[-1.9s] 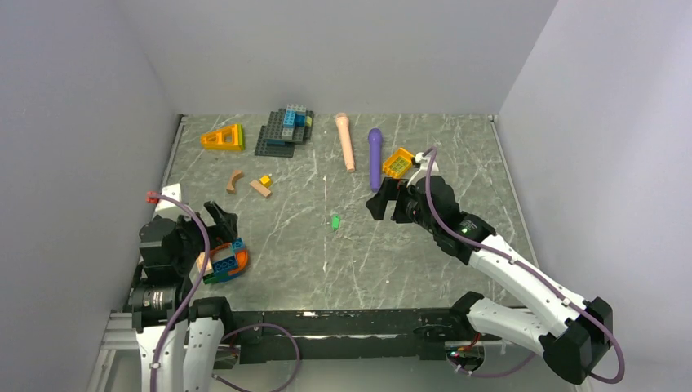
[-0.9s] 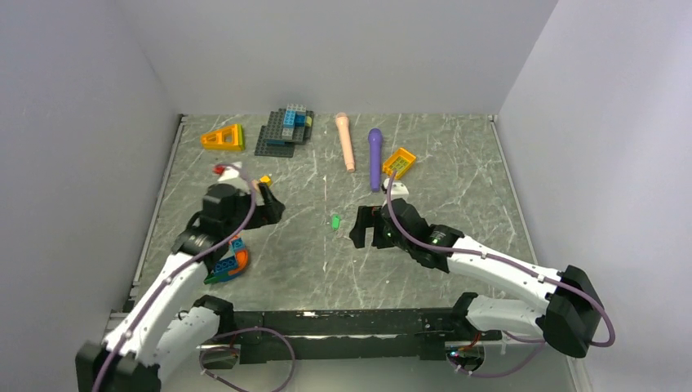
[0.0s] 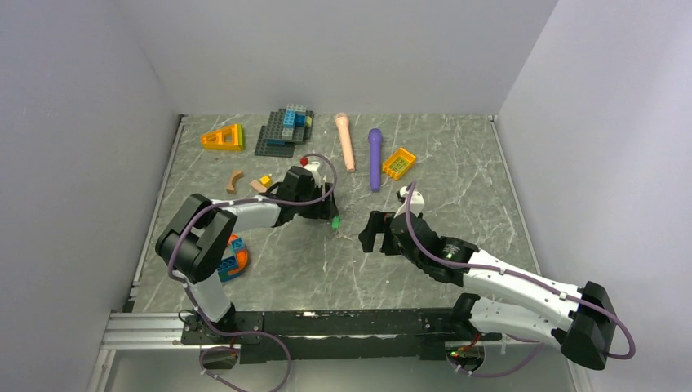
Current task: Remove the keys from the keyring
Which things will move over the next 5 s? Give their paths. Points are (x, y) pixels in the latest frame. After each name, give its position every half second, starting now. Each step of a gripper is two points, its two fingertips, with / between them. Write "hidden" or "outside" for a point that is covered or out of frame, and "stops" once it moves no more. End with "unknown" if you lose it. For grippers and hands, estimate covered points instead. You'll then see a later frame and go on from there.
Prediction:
keyring with green tag and key: (335, 224) (336, 226) (333, 226) (325, 221) (315, 216) (308, 216) (304, 215) (302, 215) stops
robot's left gripper: (319, 211)/(337, 213) (333, 218)/(342, 220) (336, 220)/(336, 220) (329, 211)/(329, 211) (314, 206)/(314, 206) (305, 207)/(305, 207) (302, 206)/(302, 206) stops
robot's right gripper: (361, 235)/(391, 235) (364, 235)/(394, 235) (365, 235)/(394, 235) (362, 233)/(389, 231) (342, 246)/(361, 229) (328, 254)/(340, 227) (315, 254)/(324, 225) (306, 250)/(314, 221) (298, 241)/(307, 214) (296, 232)/(301, 216) (294, 230)/(299, 215)

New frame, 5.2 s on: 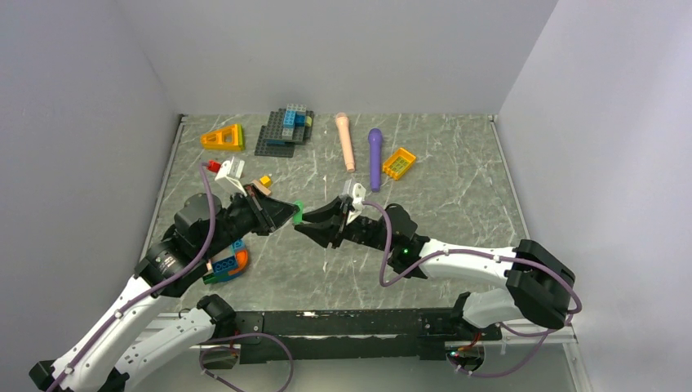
keyring with green tag and key: (298, 214) (298, 219) (303, 235) (311, 256) (316, 268) (318, 269) (315, 270) (312, 273) (311, 271) (310, 268) (307, 262)
robot's left gripper: (296, 207)/(296, 207) (289, 207)/(294, 206) (275, 206)/(292, 209) (285, 229)/(295, 247) (294, 247)/(297, 266) (308, 252)/(308, 269) (318, 261)/(318, 270) (319, 261)/(319, 269) (319, 264)/(319, 265) (318, 260)/(318, 260) (320, 255)/(320, 255)
robot's right gripper: (294, 227)/(298, 218) (297, 226)/(297, 226) (305, 236)/(305, 235) (318, 263)/(318, 262) (323, 271)/(323, 270) (324, 271)/(324, 271) (323, 271)/(323, 271) (323, 272)/(323, 271) (322, 269)/(322, 269) (321, 266)/(321, 265) (319, 265)/(319, 250)

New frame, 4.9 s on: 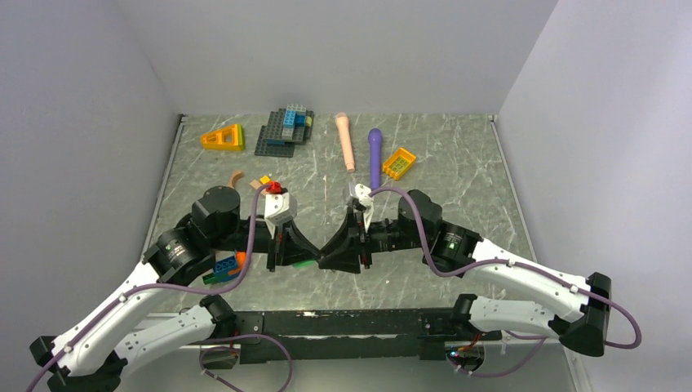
keyring with green tag and key: (307, 263) (307, 257) (308, 250) (308, 246) (310, 245) (311, 245) (312, 246) (313, 246) (315, 248) (310, 290) (280, 299)
robot's left gripper: (320, 255)/(320, 255) (320, 246)/(320, 246) (319, 237)/(319, 237) (321, 234)/(321, 234) (318, 232)/(320, 240) (311, 224)/(314, 235) (311, 230)/(312, 235) (314, 235)/(314, 237) (316, 240)/(316, 240) (316, 237)/(316, 237) (301, 220)/(314, 240)
robot's right gripper: (319, 265)/(319, 253) (317, 262)/(318, 248) (317, 249)/(318, 242) (317, 241)/(318, 237) (317, 241)/(317, 241) (317, 241)/(317, 241) (317, 242)/(317, 241) (317, 242)/(317, 242) (317, 244)/(317, 244) (317, 247)/(317, 242) (315, 250)/(322, 229)

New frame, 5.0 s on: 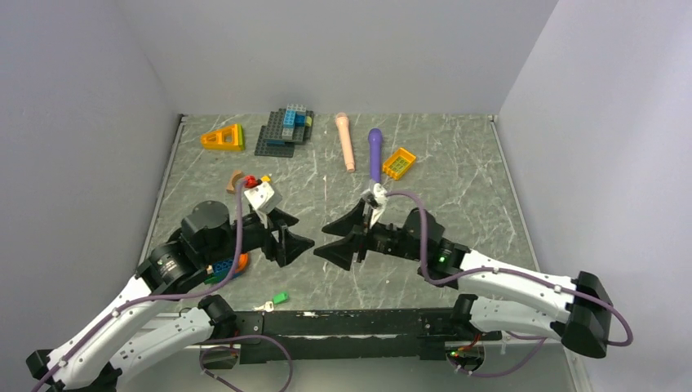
keyring with green tag and key: (278, 300) (278, 300) (278, 300) (276, 300) (281, 274) (311, 246) (330, 229) (336, 225) stops
robot's left gripper: (297, 220)/(313, 241) (247, 228)/(278, 239) (240, 228)/(272, 237) (241, 228)/(272, 237) (256, 228)/(280, 244) (275, 223)/(289, 250) (296, 226)/(306, 252) (306, 226)/(314, 253) (318, 227)/(323, 250) (329, 232)/(333, 248) (329, 224)/(334, 241)
robot's right gripper: (314, 250)/(321, 230) (280, 285)/(297, 278) (274, 289)/(283, 288) (278, 299)/(279, 299) (285, 272)/(285, 272) (316, 242)/(316, 242) (337, 225)/(337, 225) (342, 223)/(342, 223) stops

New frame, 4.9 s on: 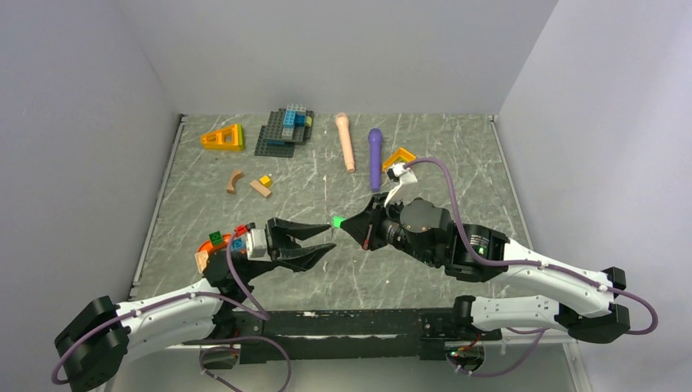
keyring with green tag and key: (338, 224) (338, 226) (339, 228) (347, 230) (339, 237) (330, 277) (327, 291) (325, 292) (323, 291) (324, 283) (324, 260)
robot's left gripper: (329, 226)/(334, 243) (334, 226)/(336, 233) (336, 228)/(336, 228) (342, 227)/(342, 227) (329, 238)/(329, 238) (323, 277)/(323, 277) (322, 288)/(322, 288) (319, 290)/(319, 290) (317, 287)/(317, 287) (317, 278)/(317, 278) (316, 255)/(316, 255)
robot's right gripper: (344, 222)/(344, 222) (343, 224)/(343, 224) (342, 227)/(347, 226) (358, 235)/(376, 223) (336, 252)/(354, 232) (337, 262)/(346, 247) (326, 276)/(331, 259) (318, 278)/(321, 270) (317, 281)/(318, 276) (317, 270)/(317, 269) (315, 245)/(315, 245)

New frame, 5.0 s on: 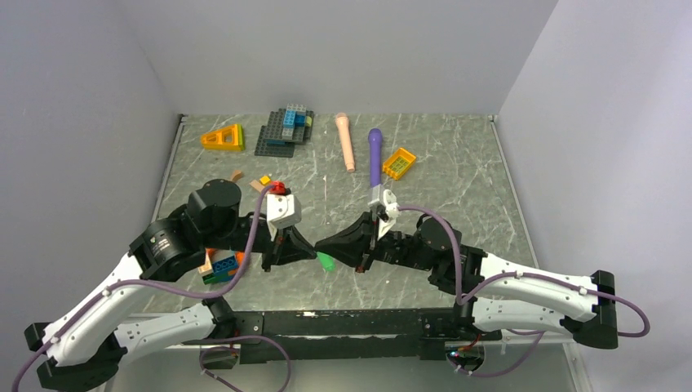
keyring with green tag and key: (324, 260) (322, 245) (325, 232) (328, 232) (328, 231) (326, 233) (331, 251) (328, 260) (325, 263) stops
robot's left gripper: (316, 254)/(316, 254) (312, 243)/(312, 243) (317, 230)/(317, 230) (317, 232)/(317, 232) (317, 232)/(317, 232) (315, 232)/(315, 232) (324, 253)/(324, 253) (321, 264)/(321, 264) stops
robot's right gripper: (315, 245)/(315, 245) (312, 245)/(312, 244) (323, 263)/(332, 232) (326, 246)/(341, 216) (322, 228)/(324, 225) (327, 244)/(340, 220) (345, 239)/(357, 211) (324, 246)/(331, 231) (326, 253)/(330, 241) (323, 258)/(325, 248) (321, 258)/(322, 253)

